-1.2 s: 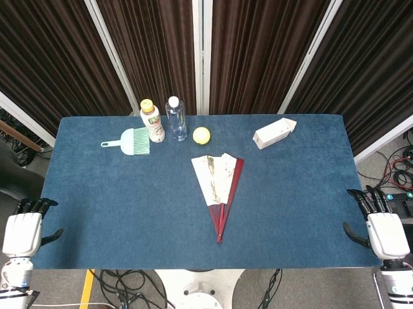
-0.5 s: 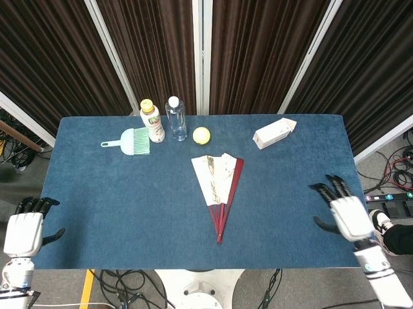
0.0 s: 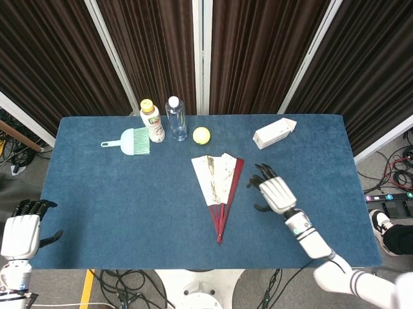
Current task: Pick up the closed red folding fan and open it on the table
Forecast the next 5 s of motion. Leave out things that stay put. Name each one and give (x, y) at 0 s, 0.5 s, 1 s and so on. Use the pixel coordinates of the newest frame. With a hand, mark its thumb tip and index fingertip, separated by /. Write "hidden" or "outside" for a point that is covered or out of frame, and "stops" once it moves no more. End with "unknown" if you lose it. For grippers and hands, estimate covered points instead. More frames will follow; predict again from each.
red folding fan: (218, 185) (217, 184) (215, 183) (211, 182) (207, 185) (194, 174) (181, 166) (175, 164) (173, 163) (184, 164) (192, 165)
left robot hand: (62, 231)/(57, 205) (61, 230)/(56, 205) (62, 227)/(57, 201) (79, 216)/(75, 188) (118, 199)/(117, 167) (161, 195)/(163, 162) (179, 190)/(177, 159) (177, 180)/(173, 157) (171, 169)/(168, 158) (150, 175)/(150, 164) (135, 182)/(140, 166)
right robot hand: (254, 206)/(248, 186) (236, 201)/(229, 181) (227, 199)/(218, 185) (220, 194)/(211, 184) (213, 189)/(203, 180) (199, 171)/(193, 164) (187, 162)/(181, 154) (182, 159)/(177, 152) (181, 157)/(177, 149) (199, 163)/(192, 155) (217, 181)/(210, 172)

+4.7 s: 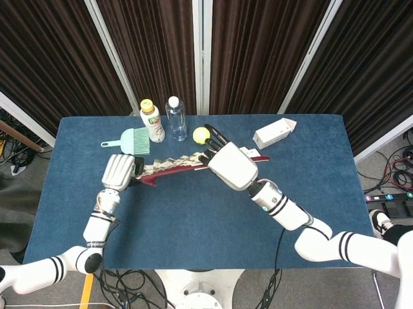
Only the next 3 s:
red folding fan: (190, 164) (194, 166) (204, 178) (211, 188) (213, 193) (214, 197) (214, 197)
left robot hand: (139, 179)/(142, 167) (133, 184)/(138, 165) (139, 191)/(145, 169) (148, 197)/(157, 170) (152, 207)/(166, 173) (149, 206)/(162, 165) (139, 196)/(146, 152)
right robot hand: (208, 167)/(200, 158) (223, 190)/(217, 182) (242, 200)/(236, 189) (251, 208)/(243, 189) (268, 212)/(255, 186) (287, 214)/(271, 180) (300, 212)/(284, 174)

